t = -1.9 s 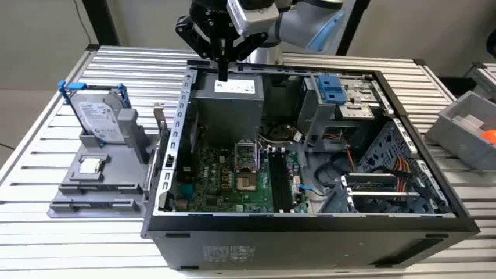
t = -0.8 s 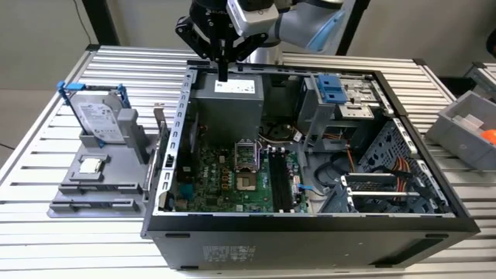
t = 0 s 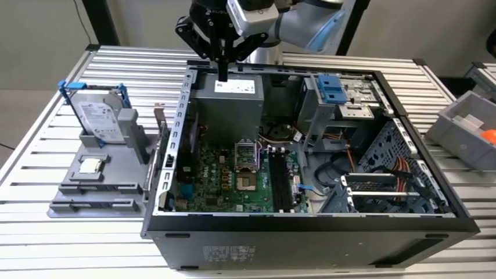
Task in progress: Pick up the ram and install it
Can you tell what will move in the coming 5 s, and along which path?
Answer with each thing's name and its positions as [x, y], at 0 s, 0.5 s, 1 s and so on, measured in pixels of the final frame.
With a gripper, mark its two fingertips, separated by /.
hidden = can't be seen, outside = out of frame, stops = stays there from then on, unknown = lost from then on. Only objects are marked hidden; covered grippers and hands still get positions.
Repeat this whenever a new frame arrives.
gripper: [224, 79]/[224, 79] [223, 79]/[223, 79] [221, 79]/[221, 79] [218, 79]/[218, 79] [216, 78]/[216, 78] [213, 78]/[213, 78] [212, 78]/[212, 78] [211, 78]/[211, 78] [209, 78]/[209, 78] [206, 78]/[206, 78] [204, 78]/[204, 78]

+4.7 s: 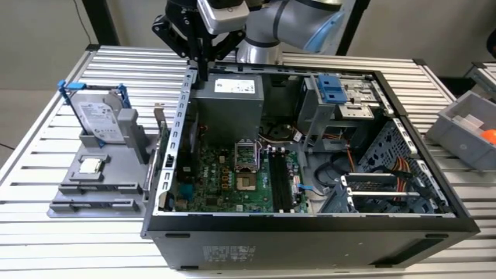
gripper: [205, 78]/[205, 78] [203, 78]/[203, 78] [201, 78]/[201, 78] [199, 78]/[199, 78] [196, 78]/[196, 78] [192, 78]/[192, 78] [189, 78]/[189, 78] [186, 78]/[186, 78] [184, 78]/[184, 78] [181, 77]/[181, 77] [178, 77]/[178, 77]

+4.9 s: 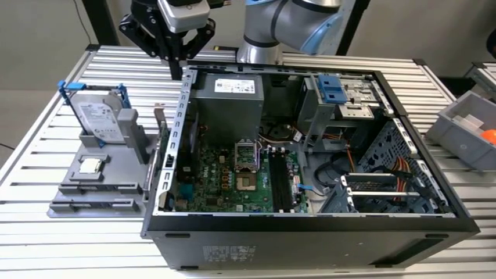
gripper: [179, 77]/[179, 77] [175, 77]/[175, 77] [172, 77]/[172, 77] [168, 77]/[168, 77] [164, 77]/[164, 77] [162, 77]/[162, 77] [159, 77]/[159, 77] [155, 77]/[155, 77] [154, 77]/[154, 77] [151, 77]/[151, 77] [149, 77]/[149, 77]

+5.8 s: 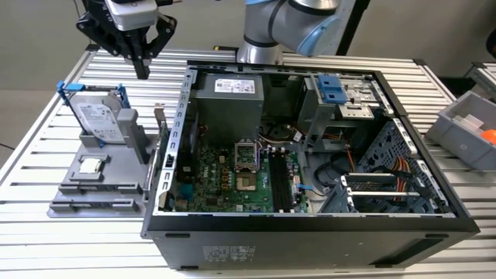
gripper: [145, 77]/[145, 77] [141, 76]/[141, 76] [137, 76]/[137, 76] [133, 76]/[133, 76] [128, 76]/[128, 76] [125, 76]/[125, 76] [122, 76]/[122, 76] [118, 76]/[118, 76] [113, 76]/[113, 76] [109, 76]/[109, 76] [105, 75]/[105, 75]

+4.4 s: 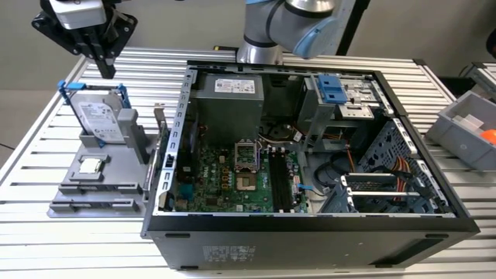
gripper: [110, 76]/[110, 76] [106, 75]/[106, 75] [101, 75]/[101, 75] [97, 75]/[97, 75] [92, 75]/[92, 75] [88, 75]/[88, 75] [83, 75]/[83, 75] [79, 75]/[79, 75] [76, 75]/[76, 75] stops

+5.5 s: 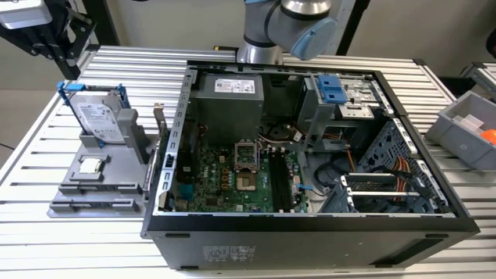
gripper: [74, 77]/[74, 77] [73, 79]/[73, 79] [72, 80]/[72, 80] [71, 81]/[71, 81] [70, 82]/[70, 82] [69, 84]/[69, 84] [67, 86]/[67, 86] [65, 89]/[65, 89] [63, 91]/[63, 91] [61, 94]/[61, 94] [59, 97]/[59, 97]

